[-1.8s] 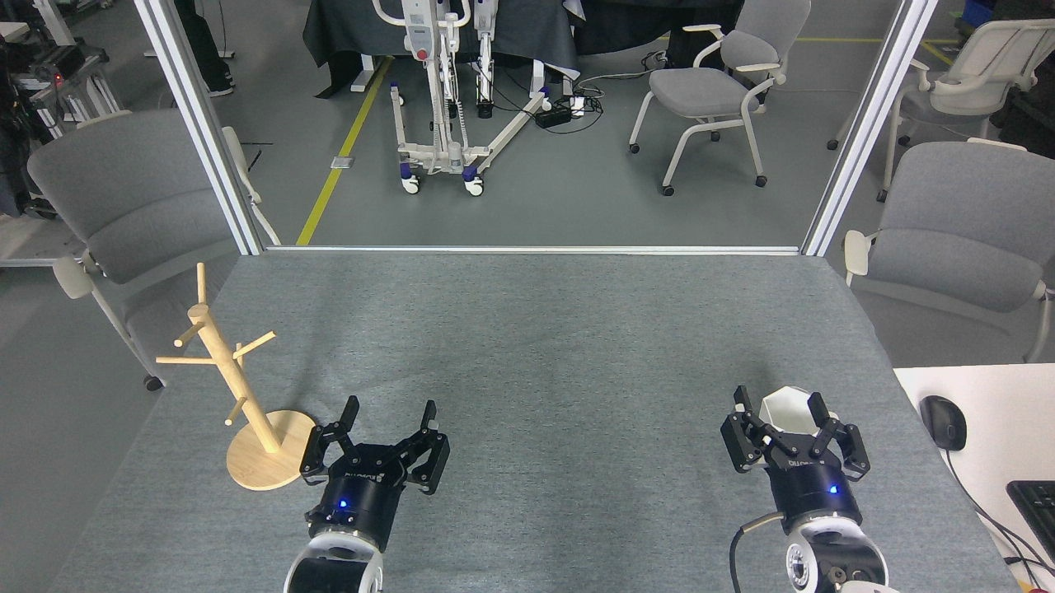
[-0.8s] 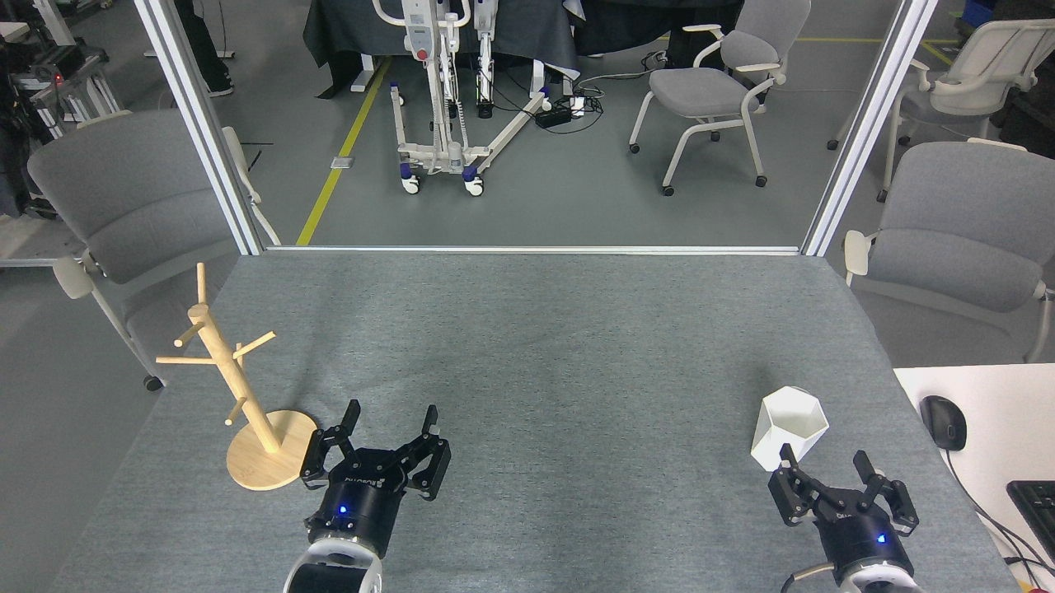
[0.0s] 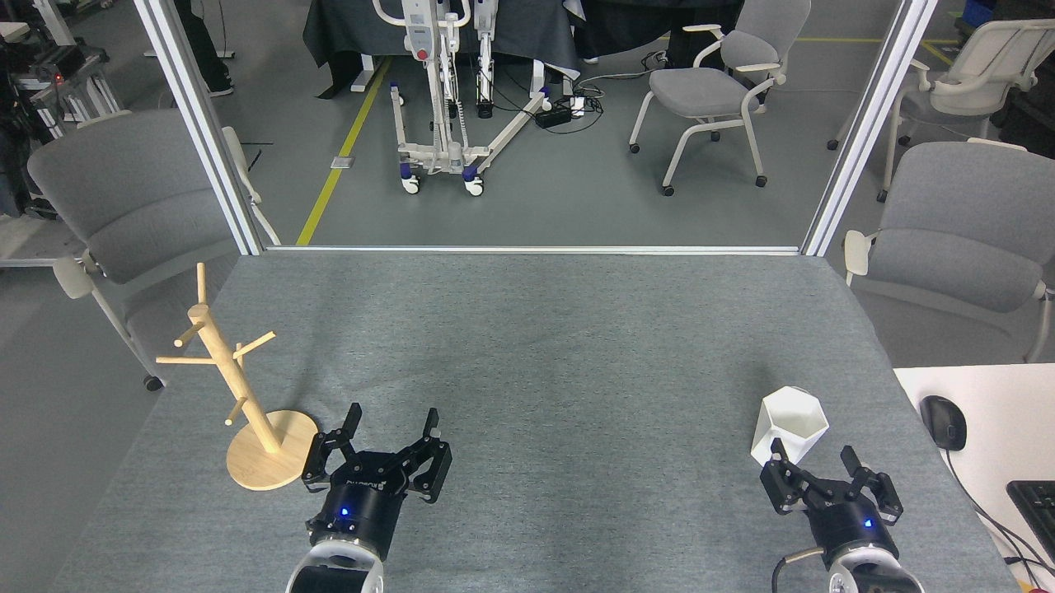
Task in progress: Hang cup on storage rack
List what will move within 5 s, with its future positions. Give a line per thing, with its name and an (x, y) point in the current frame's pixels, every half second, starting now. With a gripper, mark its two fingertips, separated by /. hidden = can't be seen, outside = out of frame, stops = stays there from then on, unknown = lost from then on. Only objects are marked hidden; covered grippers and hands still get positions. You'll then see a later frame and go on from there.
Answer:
white hexagonal cup: (788, 428) (788, 428) (788, 428) (788, 428) (788, 428) (788, 428) (788, 428) (790, 427) (806, 393) (836, 331) (791, 312)
robot's left gripper: (364, 404)/(434, 410) (367, 405)/(437, 410) (367, 404)/(436, 410) (371, 404)/(440, 410) (372, 405)/(441, 411) (376, 406)/(445, 413) (380, 408)/(449, 415) (381, 405)/(450, 412) (379, 404)/(448, 411) (392, 400)/(461, 417) (534, 401)/(594, 449)
robot's right gripper: (845, 451)/(780, 445) (839, 442)/(774, 437) (837, 431)/(774, 426) (825, 424)/(763, 420) (822, 422)/(761, 418) (828, 414)/(767, 409) (824, 415)/(764, 412) (801, 412)/(776, 412) (803, 391)/(782, 391) (866, 303)/(846, 301) (809, 283)/(787, 278)

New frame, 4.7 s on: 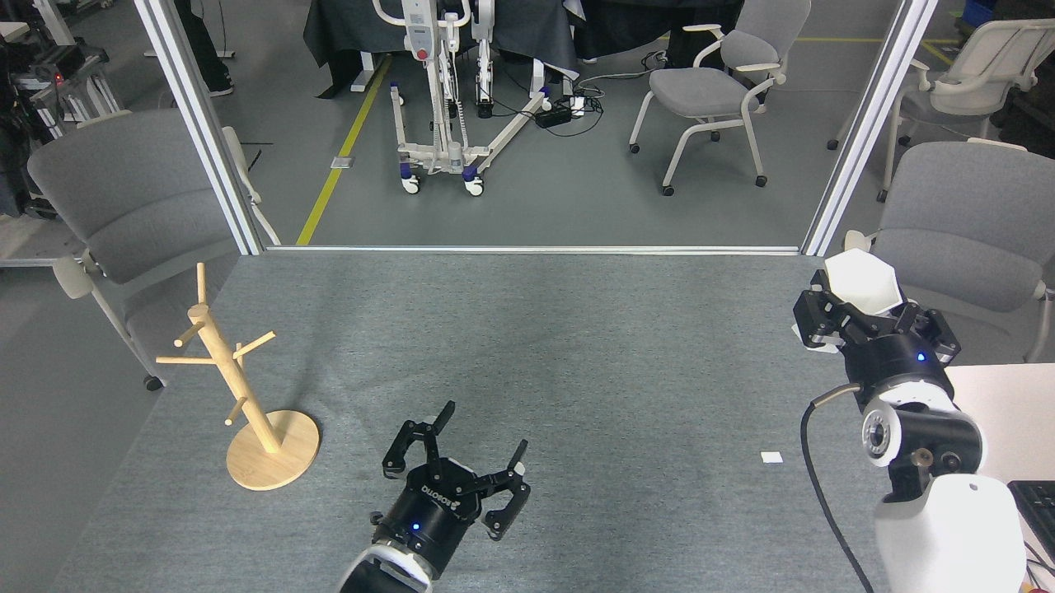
white hexagonal cup: (849, 301) (744, 321) (691, 336) (649, 357) (635, 371) (631, 380) (631, 386) (630, 391) (634, 401) (573, 429) (366, 504)
robot's left gripper: (456, 405)/(522, 439) (571, 377)/(629, 429) (607, 363)/(661, 421) (607, 362)/(659, 418) (609, 360)/(660, 413) (641, 391)/(641, 391) (640, 400)/(640, 400) (639, 403)/(639, 403) (641, 411)/(641, 411) (605, 429)/(605, 429) (393, 504)/(393, 504)
robot's right gripper: (867, 282)/(846, 279) (758, 305)/(737, 299) (708, 323)/(687, 316) (664, 346)/(644, 341) (646, 363)/(626, 358) (640, 372)/(622, 367) (640, 379)/(621, 374) (666, 398)/(592, 378) (674, 351)/(595, 336) (785, 301)/(710, 289) (865, 386)/(795, 387)

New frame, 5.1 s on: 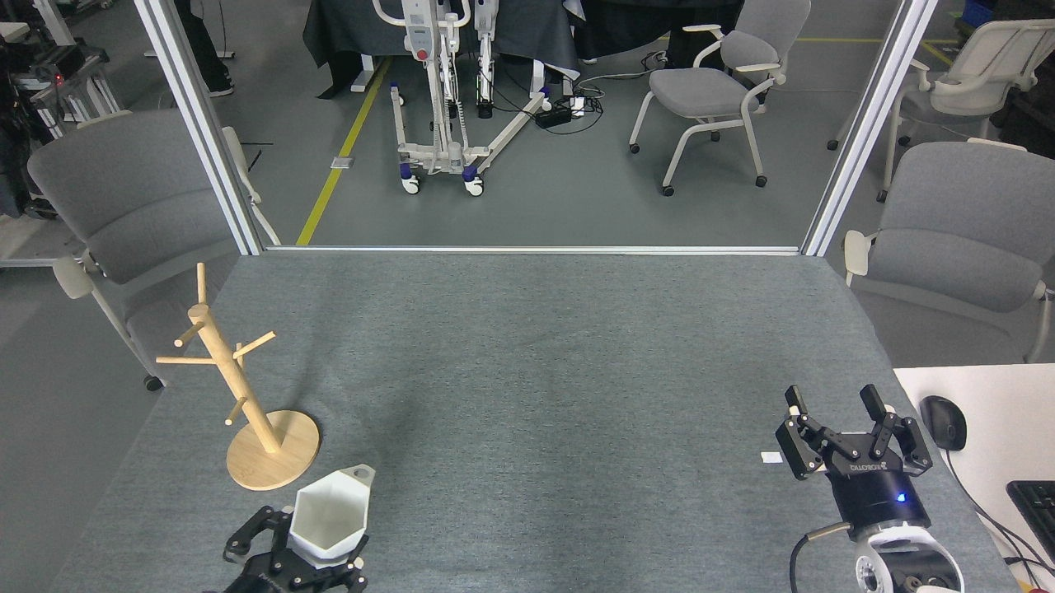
white hexagonal cup: (333, 516) (122, 519) (52, 407) (103, 379) (129, 377) (144, 381) (155, 390) (159, 396) (166, 401) (172, 398) (186, 405)
robot's left gripper: (360, 513)/(360, 513) (145, 517)/(145, 517) (67, 404)/(67, 404) (115, 374)/(115, 374) (138, 376)/(138, 376) (155, 379)/(155, 379) (149, 385)/(177, 395) (127, 382)/(202, 409) (137, 388)/(211, 414) (140, 374)/(217, 397) (154, 393)/(228, 415)
robot's right gripper: (864, 390)/(794, 391) (858, 397)/(786, 404) (856, 395)/(782, 394) (854, 396)/(780, 393) (857, 398)/(783, 396) (849, 408)/(777, 406) (834, 399)/(763, 398) (818, 400)/(748, 398) (812, 382)/(741, 380) (801, 411)/(731, 410) (801, 406)/(730, 406)

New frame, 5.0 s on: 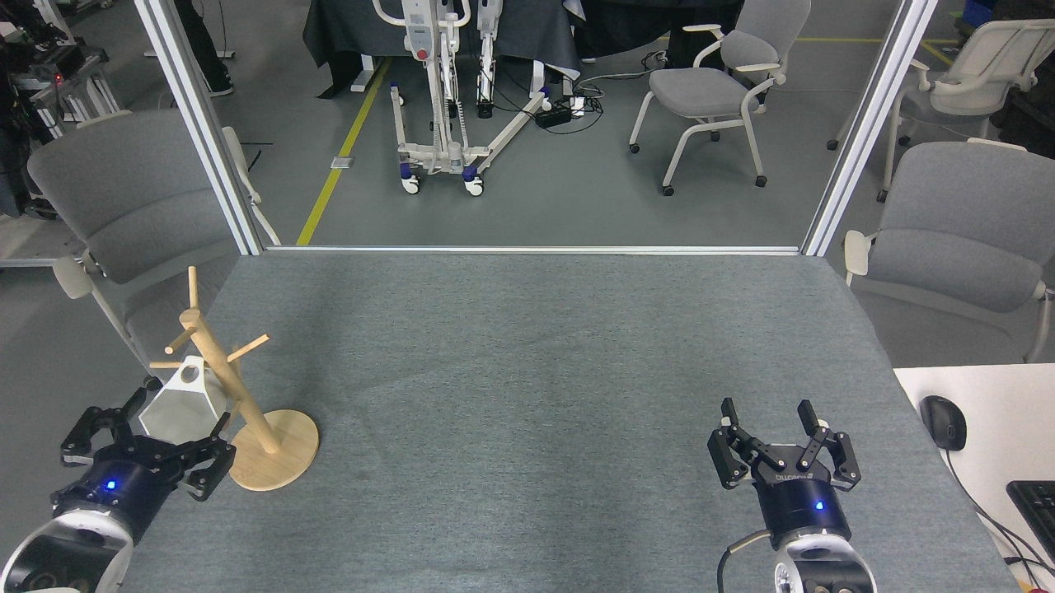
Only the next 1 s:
robot's left gripper: (154, 392)/(228, 415) (161, 407)/(234, 428) (177, 452)/(248, 480)

